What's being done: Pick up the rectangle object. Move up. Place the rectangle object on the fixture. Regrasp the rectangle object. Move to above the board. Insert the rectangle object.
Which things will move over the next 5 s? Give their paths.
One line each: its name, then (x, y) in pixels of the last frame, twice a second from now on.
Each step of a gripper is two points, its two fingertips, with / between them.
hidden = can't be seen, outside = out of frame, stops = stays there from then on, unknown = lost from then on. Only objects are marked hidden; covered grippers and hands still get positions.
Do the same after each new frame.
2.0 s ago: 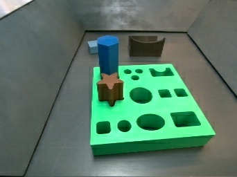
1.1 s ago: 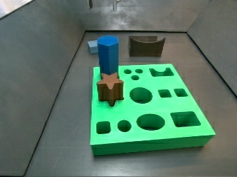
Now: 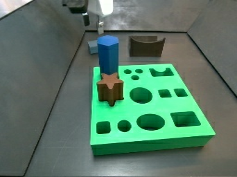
light blue rectangular block: (102, 46) (102, 46) (102, 46) (102, 46) (103, 47) (102, 45) (102, 41) (102, 31) (102, 20) (102, 10) (102, 1)
gripper: (101, 33)/(89, 26) (98, 42)/(91, 33) (98, 52)/(93, 42) (97, 57)/(94, 46) (96, 53)/(95, 48) (96, 52)/(94, 47) (95, 48)/(93, 44) (94, 39)/(92, 35) (94, 29)/(92, 25) (92, 15)/(90, 12) (94, 6)/(91, 3)

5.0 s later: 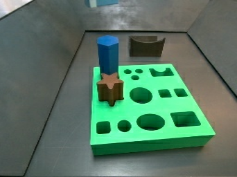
light blue rectangular block: (102, 1) (109, 2) (115, 3) (125, 2) (133, 2) (140, 3) (145, 7) (146, 22) (146, 38) (146, 38) (146, 40)
gripper: (94, 6)/(91, 3) (109, 8)/(102, 6) (121, 9)/(112, 8) (133, 7)/(122, 8) (142, 4)/(130, 6) (150, 4)/(138, 5) (157, 5)/(145, 6) (154, 23)/(143, 22) (154, 39)/(144, 38) (154, 39)/(144, 39) (162, 31)/(139, 31)

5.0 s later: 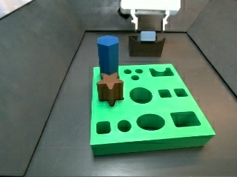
gripper: (162, 31)/(139, 31) (166, 13)/(141, 13) (171, 2)/outside (170, 2)/outside (168, 2)/outside outside outside outside (162, 6)/(137, 5) (158, 24)/(135, 24) (156, 37)/(135, 38)

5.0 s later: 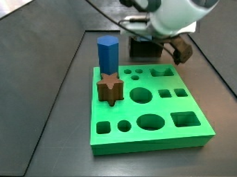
light blue rectangular block: (146, 40) (147, 28) (147, 15) (147, 6) hidden hidden hidden hidden (118, 0) (138, 3) (162, 18)
gripper: (156, 37)/(135, 38) (151, 37)/(142, 37) (152, 20)/(142, 19) outside outside outside outside outside outside outside outside

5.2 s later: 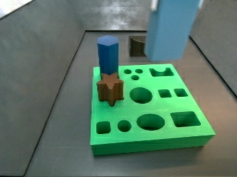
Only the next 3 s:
light blue rectangular block: (171, 24) (185, 46) (196, 65) (201, 80) (204, 91) (202, 96) (198, 99)
gripper: (186, 8)/(160, 9) (201, 44)/(177, 47) (206, 56)/(183, 59) (210, 73)/(190, 76) (215, 87)/(195, 90) (212, 89)/(192, 92) (208, 94)/(188, 96)

